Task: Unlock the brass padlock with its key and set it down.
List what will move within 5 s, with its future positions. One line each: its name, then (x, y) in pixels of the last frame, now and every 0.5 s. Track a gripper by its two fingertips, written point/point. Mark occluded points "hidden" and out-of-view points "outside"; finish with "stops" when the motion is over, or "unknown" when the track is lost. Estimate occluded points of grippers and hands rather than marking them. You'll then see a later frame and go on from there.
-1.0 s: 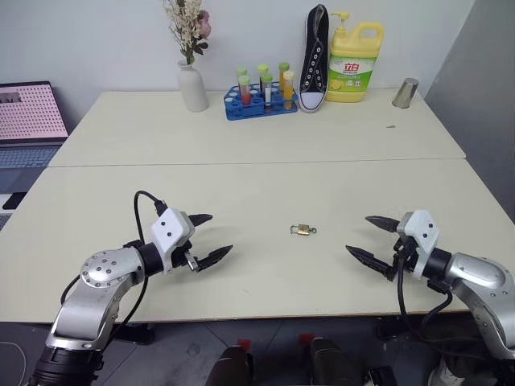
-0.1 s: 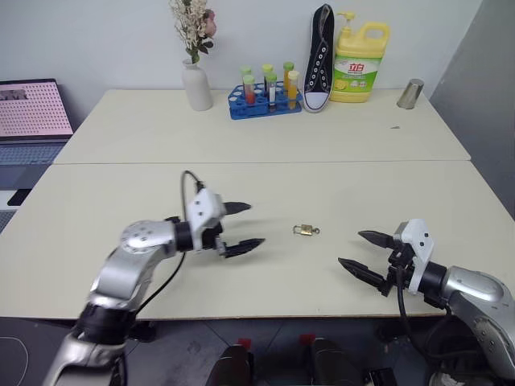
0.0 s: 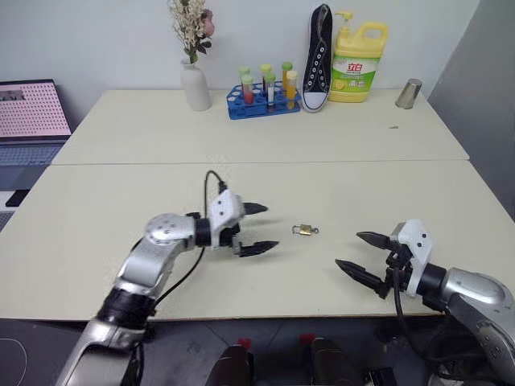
brass padlock: (303, 230) (302, 229) (302, 229) (293, 236) (274, 224) (277, 227) (278, 228) (278, 228) stops
small metal key: (315, 231) (314, 230) (313, 230) (305, 236) (288, 223) (291, 226) (293, 228) (293, 228) stops
left gripper: (268, 208)/(279, 242) (292, 212)/(300, 244) (307, 222)/(311, 243) (300, 231)/(301, 240) (281, 216)/(282, 228) (284, 218)/(284, 232) (286, 220)/(286, 232) (286, 220)/(286, 233) (285, 224)/(283, 236) stops
right gripper: (356, 234)/(335, 260) (356, 238)/(332, 258) (356, 240)/(330, 257) (348, 226)/(323, 250) (311, 216)/(295, 245) (296, 212)/(284, 240) (290, 226)/(289, 230) (289, 227)/(288, 231) (287, 230)/(286, 233) (286, 229)/(286, 233) (298, 224)/(290, 249)

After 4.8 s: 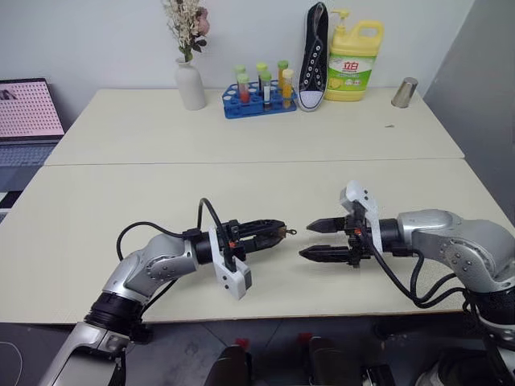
left gripper: (285, 224)/(284, 236) (288, 225)/(286, 237) (288, 225)/(286, 237) (281, 223)/(281, 246) (255, 215)/(260, 229) (271, 223)/(268, 230) (277, 228)/(274, 233) (277, 232)/(277, 236) (278, 234)/(278, 238) (240, 253)/(243, 267) (236, 239)/(248, 278)
right gripper: (306, 228)/(299, 253) (286, 220)/(277, 244) (278, 226)/(274, 237) (275, 229)/(274, 234) (282, 227)/(281, 234) (282, 232)/(280, 239) (282, 234)/(280, 241) (282, 234)/(280, 241) (282, 236)/(280, 243) (282, 234)/(280, 241) (271, 236)/(270, 242)

